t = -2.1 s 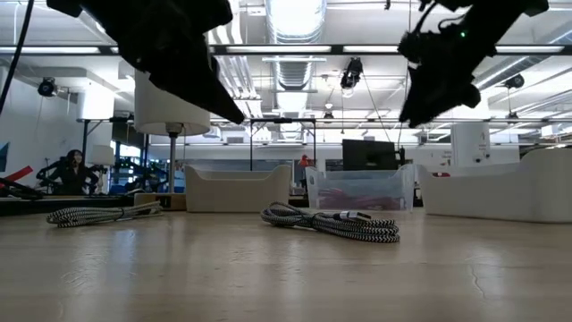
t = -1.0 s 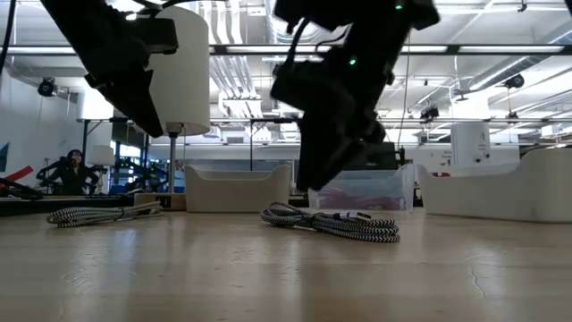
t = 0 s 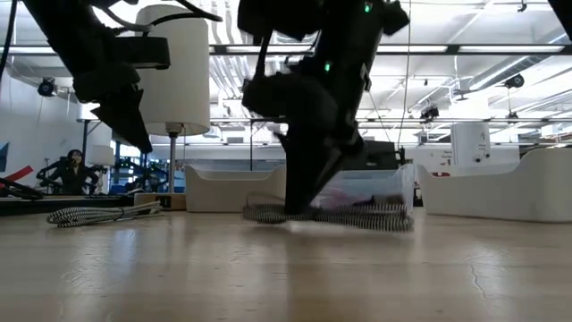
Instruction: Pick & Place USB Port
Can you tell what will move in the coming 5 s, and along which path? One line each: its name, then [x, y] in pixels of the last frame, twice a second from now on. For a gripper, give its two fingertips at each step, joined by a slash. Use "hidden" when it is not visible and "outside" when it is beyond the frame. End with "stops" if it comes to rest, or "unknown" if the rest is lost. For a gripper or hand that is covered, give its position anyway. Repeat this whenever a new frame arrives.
black-and-white braided USB cable: [329, 214] [377, 141] [424, 96] [474, 134] [485, 168] [486, 182] hidden hidden hidden hidden hidden
robot's left gripper: [148, 147]/[149, 149] [151, 146]/[153, 147] [155, 144]/[157, 146] [156, 144]/[158, 145] [158, 143]/[160, 144] [158, 143]/[160, 144] [157, 143]/[160, 144] [156, 122]/[158, 122] [142, 106]/[144, 103] [132, 163]/[139, 160] [128, 199]/[136, 195]
robot's right gripper: [294, 209]/[294, 209] [349, 138]/[349, 138] [395, 91]/[395, 91] [446, 134]/[446, 134] [464, 170]/[464, 170] [471, 184]/[471, 184] [463, 184]/[469, 180] [423, 140]/[432, 140] [389, 121]/[397, 124] [389, 144]/[397, 144] [380, 133]/[387, 135]

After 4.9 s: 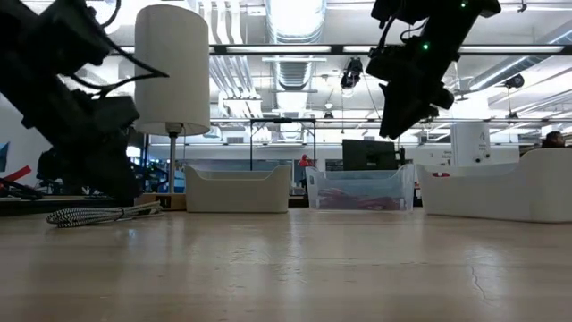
black-and-white braided USB cable: [104, 215] [104, 215] [105, 213] [150, 183] [192, 117] [234, 50] [230, 49] [226, 48] [243, 54] [266, 62] [289, 70]
robot's left gripper: [130, 195]/[138, 190] [134, 202]/[142, 197] [128, 224]/[133, 223] [184, 170]/[184, 170] [240, 75]/[240, 75] [257, 31]/[257, 30] [256, 31]/[256, 31] [256, 29]/[256, 29] [255, 29]/[255, 28] [253, 39]/[253, 39] [246, 65]/[248, 57]
robot's right gripper: [383, 136]/[390, 138] [377, 129]/[384, 131] [376, 128]/[383, 130] [353, 118]/[358, 122] [305, 69]/[308, 79] [255, 76]/[259, 85] [218, 52]/[224, 62] [219, 56]/[226, 67] [219, 46]/[224, 55] [222, 61]/[223, 63] [275, 77]/[276, 78]

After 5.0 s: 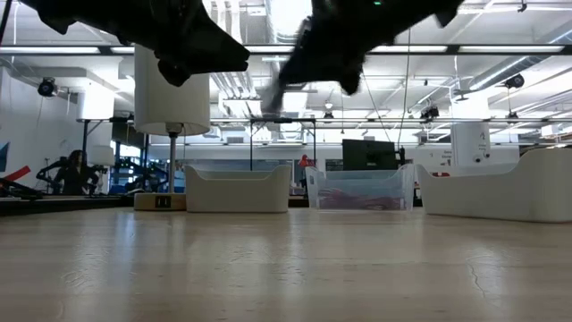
black-and-white braided USB cable: [289, 70] [386, 89] [483, 107] [494, 128] [499, 149] hidden hidden hidden hidden hidden hidden
robot's left gripper: [246, 65]/[248, 57] [243, 69]/[247, 62] [244, 69]/[247, 61] [244, 69]/[247, 61] [243, 69]/[247, 62] [243, 69]/[247, 62] [243, 69]/[247, 62] [218, 36]/[219, 30] [188, 28]/[187, 24] [169, 26]/[168, 22] [154, 45]/[152, 41]
robot's right gripper: [275, 77]/[276, 78] [422, 93]/[423, 94] [482, 112]/[484, 112] [499, 134]/[500, 134] [507, 159]/[509, 158] [509, 161]/[513, 159] [489, 152]/[495, 151] [425, 74]/[424, 78] [432, 31]/[425, 38] [452, 37]/[445, 45] [460, 55]/[454, 61]

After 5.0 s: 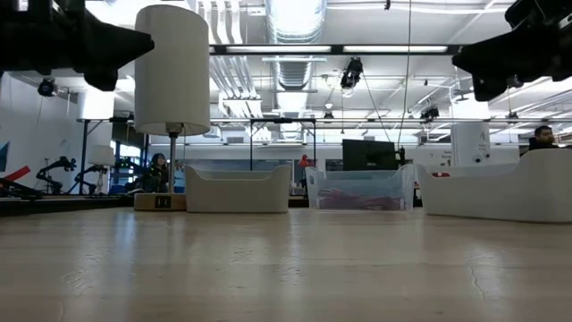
robot's left gripper: [154, 45]/[152, 41] [147, 46]/[145, 42] [147, 49]/[145, 46] [147, 59]/[145, 55] [147, 65]/[145, 61] stops
robot's right gripper: [460, 55]/[454, 61] [472, 49]/[465, 55] [471, 67]/[465, 71] stops

